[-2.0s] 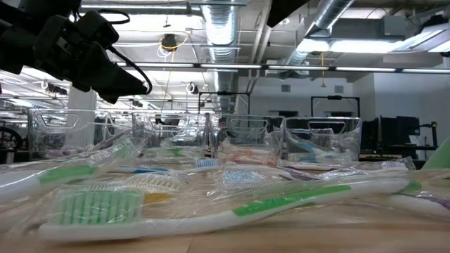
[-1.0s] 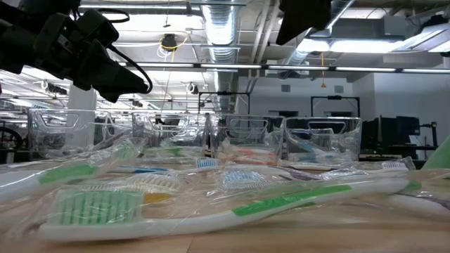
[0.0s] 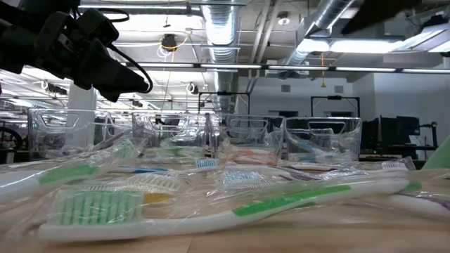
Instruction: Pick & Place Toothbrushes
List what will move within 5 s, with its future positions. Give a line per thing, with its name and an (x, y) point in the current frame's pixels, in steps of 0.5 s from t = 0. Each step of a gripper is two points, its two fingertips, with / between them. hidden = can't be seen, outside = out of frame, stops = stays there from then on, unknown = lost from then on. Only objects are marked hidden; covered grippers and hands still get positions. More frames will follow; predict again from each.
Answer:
robot's left gripper: (147, 86)/(143, 82) (147, 86)/(143, 81) (147, 85)/(143, 81) (154, 85)/(151, 85) (155, 84)/(154, 77) (138, 75)/(131, 69) (122, 136)/(115, 135) (118, 150)/(111, 148) (116, 151)/(108, 148) (110, 149)/(101, 147) (110, 148)/(101, 146)
robot's right gripper: (341, 32)/(347, 28) (360, 35)/(357, 40) (344, 36)/(337, 38) (338, 33)/(332, 37) (363, 12)/(351, 21) (358, 18)/(347, 26) (346, 26)/(338, 32) (365, 22)/(351, 34) stops

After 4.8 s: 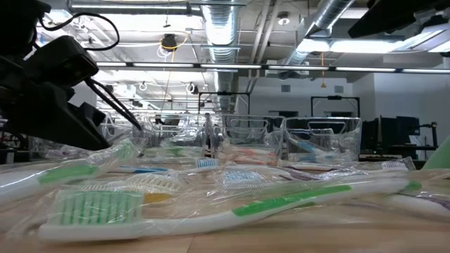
blue and white wrapped toothbrush: (149, 168) (149, 168) (156, 168) (154, 121) (151, 74) (143, 30) (126, 5) (146, 9) (162, 11) (243, 19) (284, 56)
robot's left gripper: (107, 149)/(97, 147) (109, 149)/(100, 146) (107, 186)/(101, 187) (106, 184)/(104, 184) (114, 146)/(113, 146) (121, 29)/(121, 28) outside outside outside (185, 5)/outside (186, 7)/outside
robot's right gripper: (365, 23)/(351, 34) (365, 23)/(351, 34) (365, 23)/(351, 34) (365, 23)/(351, 34) (364, 22)/(351, 35) (344, 63)/(334, 68) outside outside outside outside outside

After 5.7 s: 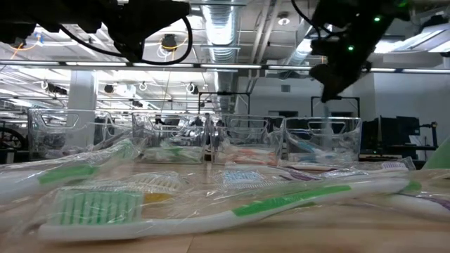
blue and white wrapped toothbrush: (328, 118) (320, 129) (321, 140) (319, 151) stops
robot's left gripper: (187, 8)/outside (188, 8)/outside (188, 10)/outside (188, 11)/outside (188, 17)/outside (190, 22)/outside (189, 25)/outside (188, 30)/(178, 5) (188, 32)/(178, 7) (186, 41)/(176, 18) (186, 43)/(176, 20)
robot's right gripper: (324, 101)/(324, 101) (321, 116)/(325, 117) (309, 112)/(324, 115) (281, 90)/(297, 97) (274, 78)/(290, 86) outside/(284, 22) outside/(252, 6) outside outside outside outside

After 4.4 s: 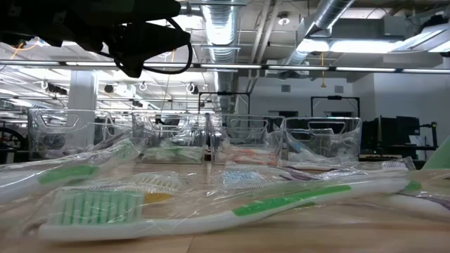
robot's left gripper: (187, 37)/(177, 12) (186, 43)/(176, 20) (185, 45)/(175, 23) (188, 48)/(179, 25) (188, 48)/(179, 25) (187, 49)/(178, 27) (129, 78)/(83, 55) (35, 166)/outside (5, 190)/outside outside (47, 152)/(45, 152)

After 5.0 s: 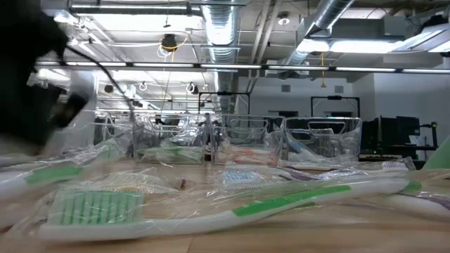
orange and white wrapped toothbrush: (34, 149) (32, 22) (39, 10) (55, 5) (81, 5) (98, 6) (102, 8) (129, 17) (219, 17) (299, 32) (299, 37)
robot's left gripper: (47, 152)/(45, 152) outside outside outside outside outside outside outside outside outside outside
robot's right gripper: outside outside outside outside outside outside outside outside outside (294, 8)/(295, 8) (283, 30)/(283, 30)

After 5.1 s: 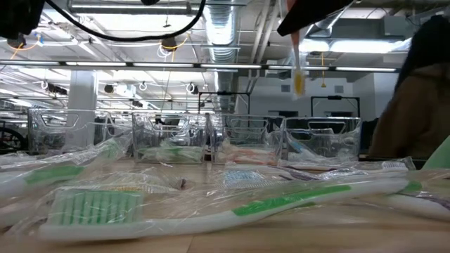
orange and white wrapped toothbrush: (295, 37) (326, 31) (299, 32) (308, 14) (280, 24) (257, 48) (244, 102) (238, 141) stops
robot's left gripper: outside outside outside outside outside outside (152, 17)/(151, 7) (157, 37)/(155, 31) (153, 47)/(151, 40) (142, 82)/(141, 75) (146, 75)/(145, 67)
robot's right gripper: (281, 32)/(281, 33) (305, 8)/(305, 8) (285, 5)/(285, 5) outside (274, 20)/(274, 21) (245, 37)/(245, 38) (236, 98)/(237, 99) (239, 113)/(242, 115) (261, 71)/(262, 77) (348, 59)/(340, 69) (374, 97)/(363, 105)

